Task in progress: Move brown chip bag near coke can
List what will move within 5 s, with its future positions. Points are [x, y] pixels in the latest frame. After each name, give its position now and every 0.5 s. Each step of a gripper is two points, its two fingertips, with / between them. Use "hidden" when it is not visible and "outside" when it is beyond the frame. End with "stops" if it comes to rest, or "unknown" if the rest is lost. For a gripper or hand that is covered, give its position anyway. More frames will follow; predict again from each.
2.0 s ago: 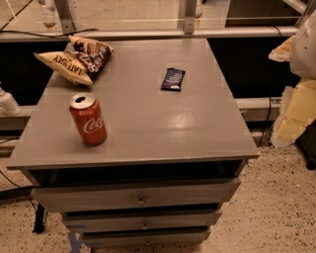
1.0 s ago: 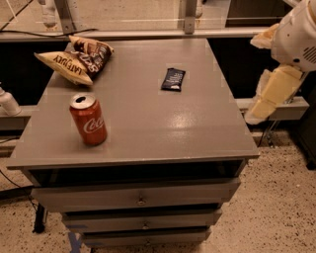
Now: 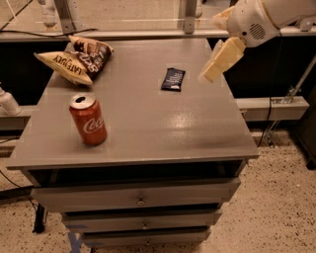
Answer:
brown chip bag: [79, 60] [79, 60] [79, 60] [79, 60] [79, 60] [73, 62] [68, 64] [68, 62] [72, 55] [79, 53] [95, 52]
robot gripper with yellow fingers: [201, 79]/[213, 20] [168, 76]/[184, 27] [135, 73]/[154, 33] [106, 68]/[129, 35] [80, 67]/[107, 38] [74, 75]/[94, 44] [67, 83]/[80, 50] [71, 76]/[80, 53] [80, 62]/[85, 53] [89, 55]/[93, 48] [102, 48]/[105, 42]

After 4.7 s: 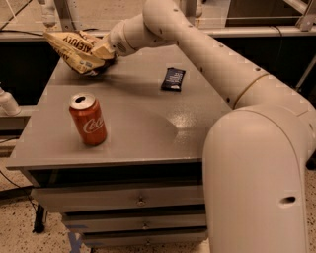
brown chip bag: [82, 52] [102, 53] [117, 61] [127, 72] [133, 81] [132, 86] [128, 90] [125, 93] [124, 94] [123, 95] [126, 97]
robot gripper with yellow fingers: [92, 52]/[96, 46] [107, 46]/[110, 41] [119, 51]/[122, 46] [129, 64]/[132, 59] [134, 79]/[137, 73] [135, 83]/[138, 77] [129, 84]/[133, 78] [125, 84]/[129, 78] [124, 86]/[128, 79] [122, 87]/[126, 81] [118, 97]/[134, 73]

